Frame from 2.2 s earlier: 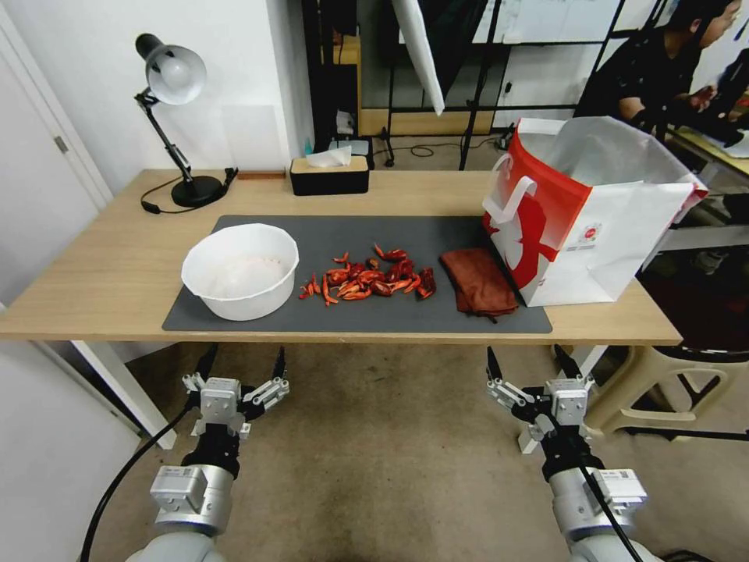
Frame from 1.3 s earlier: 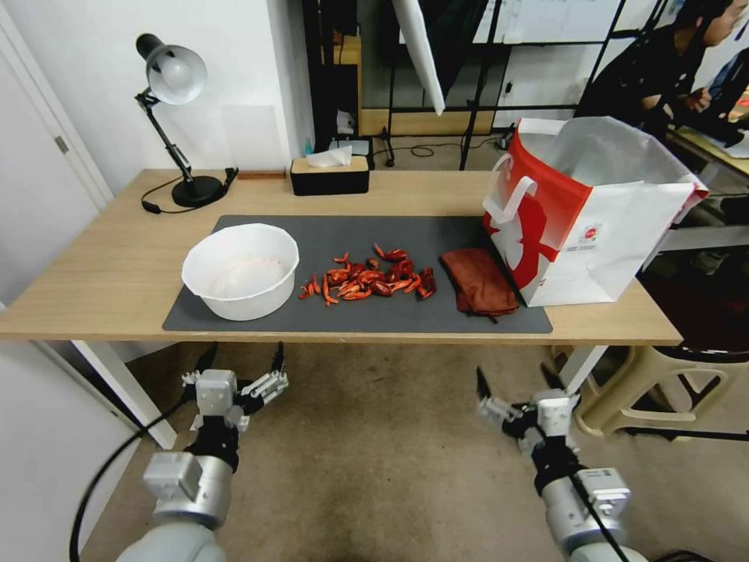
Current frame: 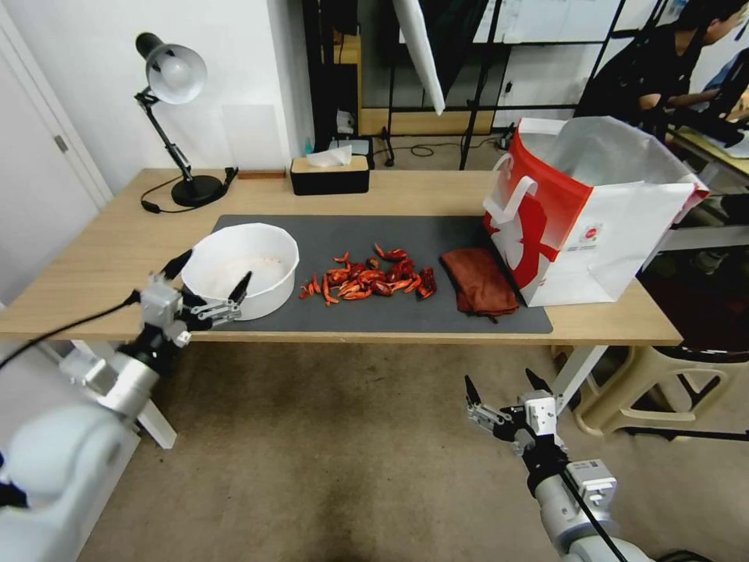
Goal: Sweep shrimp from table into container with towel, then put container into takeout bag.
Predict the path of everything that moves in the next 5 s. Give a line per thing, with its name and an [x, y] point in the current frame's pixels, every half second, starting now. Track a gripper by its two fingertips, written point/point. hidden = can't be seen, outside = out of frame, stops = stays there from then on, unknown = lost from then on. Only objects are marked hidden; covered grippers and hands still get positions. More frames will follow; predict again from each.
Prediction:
white plastic container: [241, 270] [241, 270] [241, 270] [241, 270] [241, 270] [244, 266] [247, 263] [253, 278] [278, 343] [292, 373] [307, 403]
robot's left gripper: [190, 256]/[246, 276] [233, 248]/[258, 300] [222, 260]/[227, 314] [232, 276]/[221, 328] [238, 285]/[218, 333] [243, 298]/[229, 325] [239, 312]/[238, 315] [221, 322]/[221, 322] [245, 400]/[245, 400] [254, 475]/[254, 475] [271, 443]/[271, 443]
robot's right gripper: [526, 371]/[468, 378] [527, 371]/[468, 378] [523, 374]/[464, 383] [526, 378]/[468, 388] [523, 383]/[465, 393] [527, 387]/[469, 396] [525, 389]/[467, 397] [524, 390]/[466, 398] [524, 389]/[466, 397] [526, 386]/[467, 394] [533, 367]/[472, 375]

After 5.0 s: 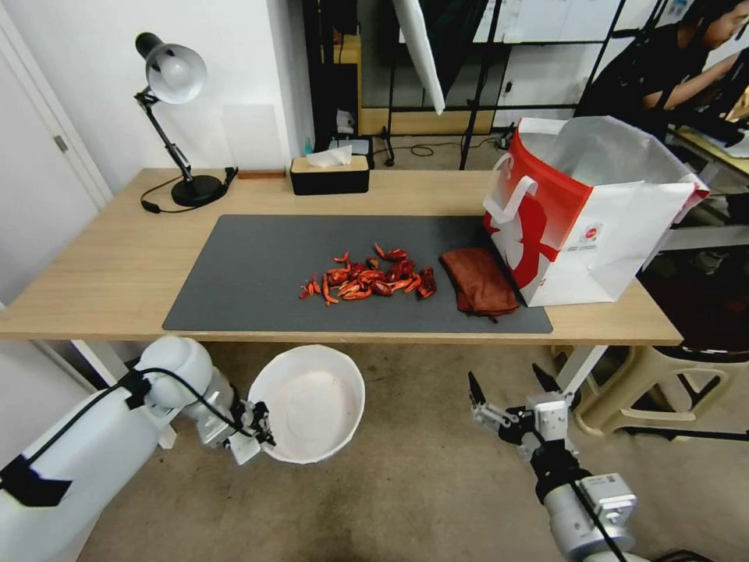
white plastic container: [307, 403] [323, 395] [339, 386] [355, 378] [357, 385] [357, 388] [357, 390] [359, 392] [362, 391] [369, 388] [375, 389]
reddish-brown towel: [479, 282] [479, 282] [479, 282] [479, 282] [479, 282] [479, 282] [478, 282] [477, 279] [477, 279] [461, 250] [445, 255]
robot's left gripper: [271, 443]/[271, 443] [296, 415]/[296, 415] [313, 394]/[313, 395] [317, 400]/[316, 401] [316, 408]/[316, 408] [318, 411]/[318, 411] [319, 414]/[319, 414] [321, 416]/[321, 417] [325, 415]/[324, 416] [333, 414]/[333, 414] [335, 412]/[334, 412]
robot's right gripper: [533, 367]/[472, 375] [534, 325]/[474, 332] [537, 293]/[483, 295] [537, 267]/[486, 269] [518, 272]/[471, 270] [512, 280]/[466, 277] [506, 284]/[461, 281] [492, 286]/[469, 283] [484, 288]/[480, 287] [470, 251]/[467, 251] [456, 258]/[453, 258]

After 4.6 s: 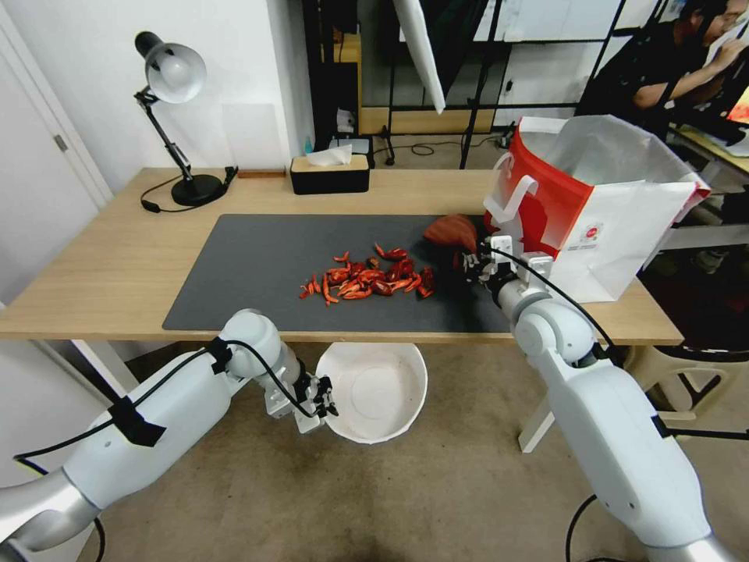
white plastic container: [371, 388] [376, 390] [376, 385] [377, 379] [373, 384] [371, 379] [367, 376] [360, 373] [355, 370] [352, 367] [350, 366]
reddish-brown towel: [456, 242] [442, 259] [430, 271] [418, 283] [408, 292] [404, 298] [399, 305] [395, 312] [393, 318] [390, 324] [389, 329]
pile of red shrimp: [369, 278] [369, 278] [365, 281] [362, 284] [358, 290] [356, 294] [355, 298] [353, 307] [351, 318] [349, 328] [349, 334]
robot's left gripper: [334, 413]/[334, 413] [335, 412]/[335, 413] [342, 405]/[342, 406] [337, 404]/[337, 404] [331, 408]/[331, 408] [327, 400]/[327, 400] [327, 400]/[327, 400] [318, 396]/[317, 396] [314, 396]/[314, 396] stops
robot's right gripper: [468, 247]/[465, 247] [454, 261]/[451, 262] [442, 281]/[439, 282] [427, 294]/[424, 295] [420, 301]/[417, 302] [417, 310]/[414, 311] [412, 316]/[408, 317] [408, 324]/[405, 326] [407, 329]/[404, 331] [407, 338]/[403, 339] [407, 345]/[404, 347]

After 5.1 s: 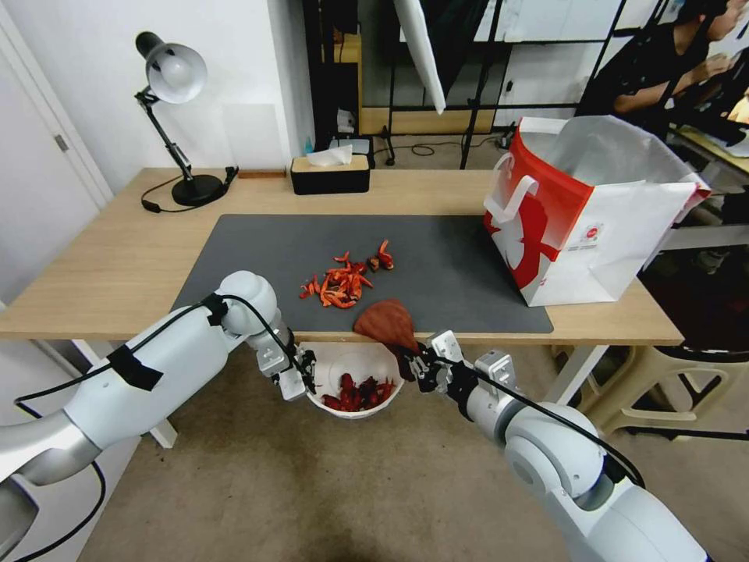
white plastic container: [350, 366] [348, 368] [344, 368] [340, 367] [336, 366] stops
reddish-brown towel: [389, 330] [402, 261] [416, 229] [410, 235] [390, 249] [370, 262] [362, 276] [358, 290] [354, 303] [351, 313] [349, 321]
pile of red shrimp: [349, 335] [348, 336] [346, 335] [343, 336] [340, 337] [337, 338] [335, 342] [333, 345] [331, 348] [329, 353] [328, 361]
robot's left gripper: [312, 391]/[312, 391] [310, 394]/[310, 395] [305, 394]/[304, 394] [299, 393]/[299, 393] [295, 392]/[295, 392] stops
robot's right gripper: [407, 344]/[403, 345] [412, 280]/[408, 281] [435, 221]/[432, 221] [426, 236]/[423, 237] [394, 254]/[391, 255] [380, 269]/[377, 270] [374, 280]/[371, 282] [373, 297]/[371, 299] [369, 309]/[366, 311] [371, 320]/[368, 322] [369, 329]/[367, 331]

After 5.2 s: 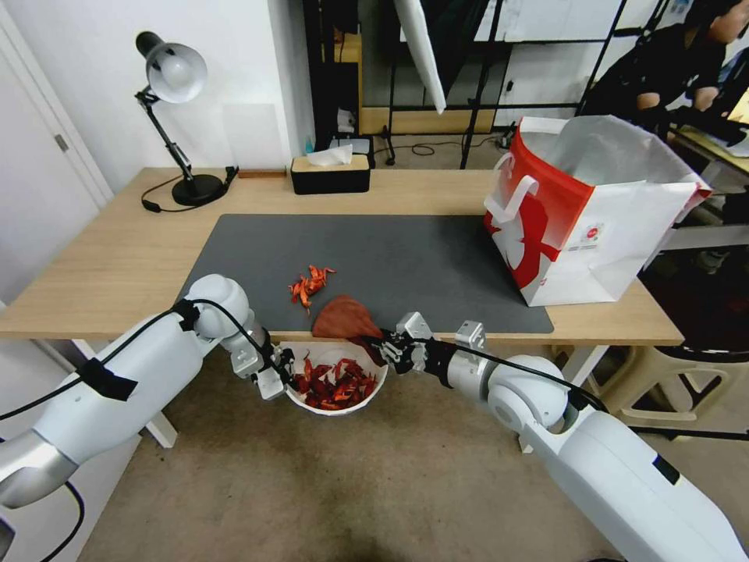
white plastic container: [332, 364] [333, 364] [330, 366] [319, 368] [308, 369] [305, 367] [304, 364] [298, 363] [290, 362] [282, 362] [282, 362]
reddish-brown towel: [349, 324] [342, 326] [349, 291] [351, 244] [336, 242] [323, 253] [315, 269] [306, 284] [297, 298] [288, 313] [282, 330]
pile of red shrimp: [328, 364] [328, 364] [325, 366] [318, 367] [311, 368] [307, 367] [306, 367] [300, 369] [293, 372] [286, 376] [287, 381]
robot's left gripper: [294, 388]/[294, 388] [294, 389]/[294, 389] [293, 390]/[293, 391] [281, 395]/[281, 395] [271, 400]/[271, 400] [269, 397]/[269, 397] [266, 388]/[266, 388] [264, 384]/[264, 385] [253, 389]/[252, 389] [246, 392]/[246, 392] [247, 392]/[247, 392]
robot's right gripper: [369, 333]/[366, 335] [361, 338]/[358, 341] [370, 306]/[367, 309] [373, 243]/[370, 244] [347, 242]/[344, 243] [334, 261]/[332, 263] [331, 278]/[329, 280] [325, 290]/[323, 292] [313, 301]/[312, 304] [308, 316]/[307, 319] [301, 335]/[299, 338]

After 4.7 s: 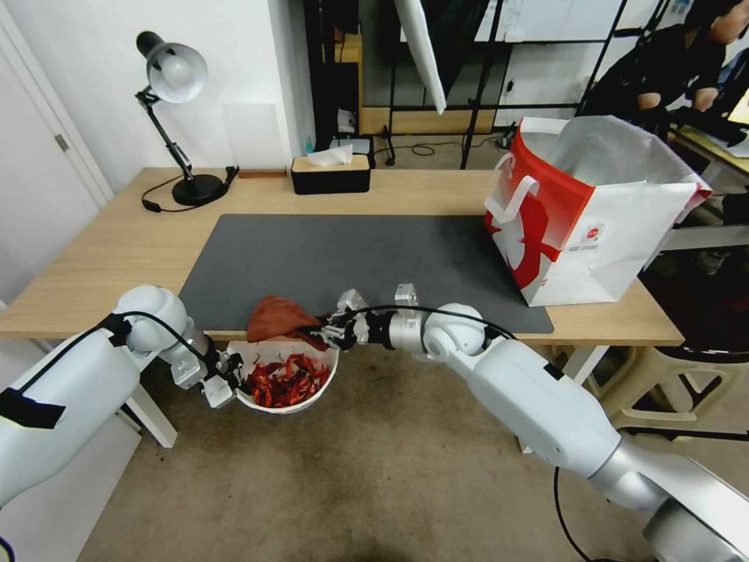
white plastic container: [282, 362] [282, 363] [283, 363] [282, 368] [283, 371] [283, 375] [283, 388] [290, 413] [296, 437] [300, 422] [300, 347]
reddish-brown towel: [284, 322] [280, 336] [278, 325] [325, 245] [395, 240] [440, 258] [443, 269] stops
pile of red shrimp: [287, 381] [287, 382] [288, 382] [287, 387] [287, 391] [287, 395] [287, 408] [294, 434] [300, 459] [304, 445] [304, 371]
robot's left gripper: [247, 392]/[247, 392] [247, 393]/[247, 393] [248, 393]/[248, 393] [247, 399]/[247, 399] [247, 403]/[247, 403] [247, 407]/[247, 407] [242, 412]/[242, 413] [246, 423]/[246, 424] [254, 459]/[254, 459] [252, 475]/[252, 475] [264, 389]/[264, 390]
robot's right gripper: [305, 325]/[303, 328] [301, 339]/[299, 342] [299, 333]/[297, 336] [337, 245]/[335, 246] [437, 240]/[434, 240] [460, 252]/[433, 253] [478, 263]/[432, 264] [508, 297]/[457, 305] [514, 335]/[463, 341] [512, 349]/[462, 355] [505, 379]/[455, 386]

